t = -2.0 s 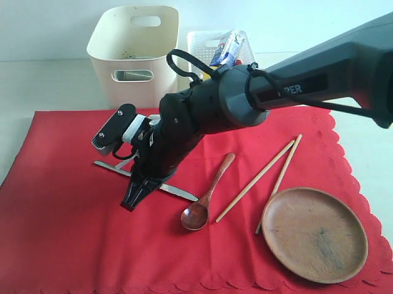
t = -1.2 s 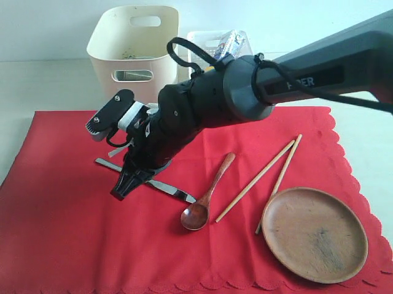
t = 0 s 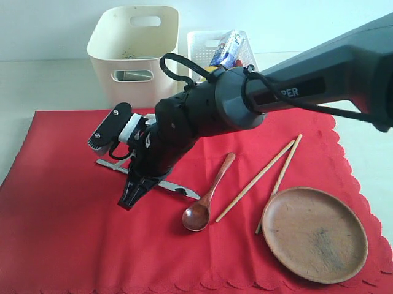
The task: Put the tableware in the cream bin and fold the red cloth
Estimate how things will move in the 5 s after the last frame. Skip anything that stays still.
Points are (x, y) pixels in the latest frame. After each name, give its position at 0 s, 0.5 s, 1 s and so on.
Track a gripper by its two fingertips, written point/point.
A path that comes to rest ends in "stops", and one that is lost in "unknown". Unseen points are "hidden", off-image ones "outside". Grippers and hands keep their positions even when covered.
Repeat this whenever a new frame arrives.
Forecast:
metal table knife: (149, 179) (149, 177) (149, 176) (149, 176) (149, 178) (120, 124) (103, 47) (116, 20) (108, 46) (109, 47) (109, 48)
robot's right gripper: (138, 178)/(142, 173) (138, 171)/(138, 171) (142, 163)/(143, 163) (136, 180)/(148, 164) (141, 179)/(144, 174) (105, 122)/(110, 118) outside outside outside (87, 10)/(98, 7) (148, 41)/(149, 41)

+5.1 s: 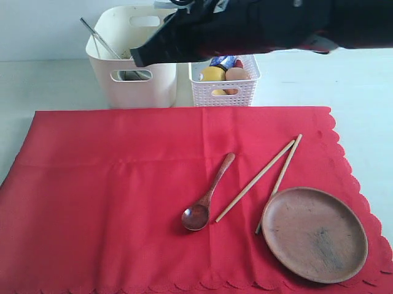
brown wooden spoon: (208, 197) (208, 197) (208, 197) (208, 197) (209, 197) (216, 197) (209, 187) (183, 137) (146, 56) hidden hidden
robot's right gripper: (160, 39)/(160, 39) (189, 102)/(189, 102) (211, 159)/(238, 150) (203, 186)/(232, 176) (198, 193)/(226, 183) (207, 190)/(215, 187) (198, 181)/(203, 179) (171, 129)/(177, 128) (133, 27)/(138, 28) outside (111, 6)/(142, 24)

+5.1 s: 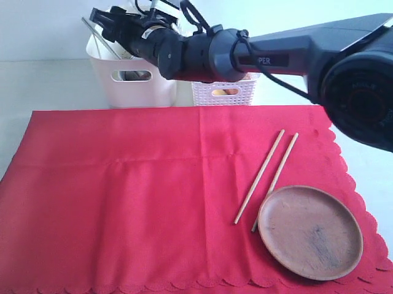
wooden chopstick: (259, 177) (259, 177) (259, 177) (259, 177) (259, 177) (259, 177) (259, 176) (259, 175) (255, 169) (240, 145) (192, 90)
wooden chopstick: (274, 182) (274, 182) (274, 182) (274, 182) (274, 182) (274, 182) (271, 180) (264, 178) (259, 172) (244, 148) (196, 92)
round brown plate: (310, 233) (310, 233) (310, 233) (310, 233) (310, 233) (310, 233) (311, 231) (311, 228) (308, 223) (303, 222) (303, 222)
robot's right gripper: (107, 21)/(136, 36) (124, 30)/(124, 30) (201, 46)/(201, 46) (261, 133)/(277, 130) (258, 156)/(296, 153) (257, 149)/(293, 153) (259, 148)/(294, 155) (264, 156)/(273, 158) (250, 149)/(258, 152) (248, 122)/(257, 124) (173, 56)/(182, 59)

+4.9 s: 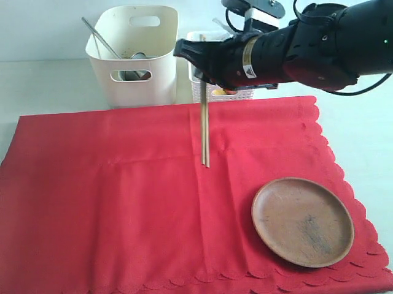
wooden chopstick: (203, 100) (152, 50) (118, 14) (120, 47) (121, 68) stops
wooden chopstick: (206, 102) (155, 52) (121, 15) (139, 46) (153, 62) stops
robot's right gripper: (195, 71)/(203, 74) outside outside outside outside (161, 6)/(161, 6) (278, 67)/(279, 67) (352, 175)/(352, 175) (316, 175)/(317, 175) (323, 175)/(338, 173) (310, 192)/(335, 187)

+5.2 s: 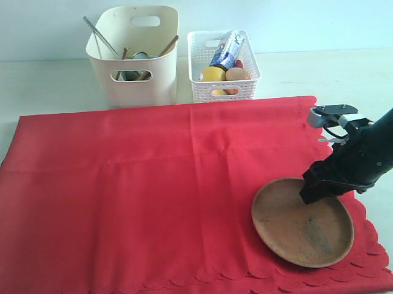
round brown plate: (303, 222) (289, 220) (280, 199) (256, 142) (216, 55) (198, 14) (161, 9) (142, 32) (140, 63) stops
robot's right gripper: (302, 199)/(325, 193) (305, 201)/(316, 199) (306, 167)/(310, 167) (284, 122)/(287, 123) (257, 40)/(260, 42) outside outside outside (179, 2)/(195, 2) (285, 38)/(286, 37) (329, 88)/(329, 88)

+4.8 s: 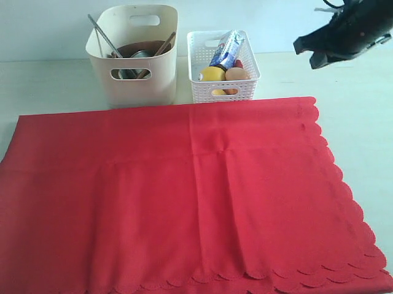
robot's left gripper: outside outside outside outside outside outside/(16, 154) outside/(38, 173) (9, 188)/(27, 186) (17, 186)/(18, 186) (17, 186)/(18, 186) (7, 165)/(8, 165)
robot's right gripper: (312, 65)/(312, 65) (360, 112)/(360, 112) (368, 115)/(368, 115) (361, 106)/(362, 106) (324, 103)/(325, 103) (323, 103)/(324, 103) (323, 103)/(323, 103) (312, 100)/(312, 100) (212, 115)/(213, 115) (160, 176)/(160, 176) (171, 183)/(171, 183)

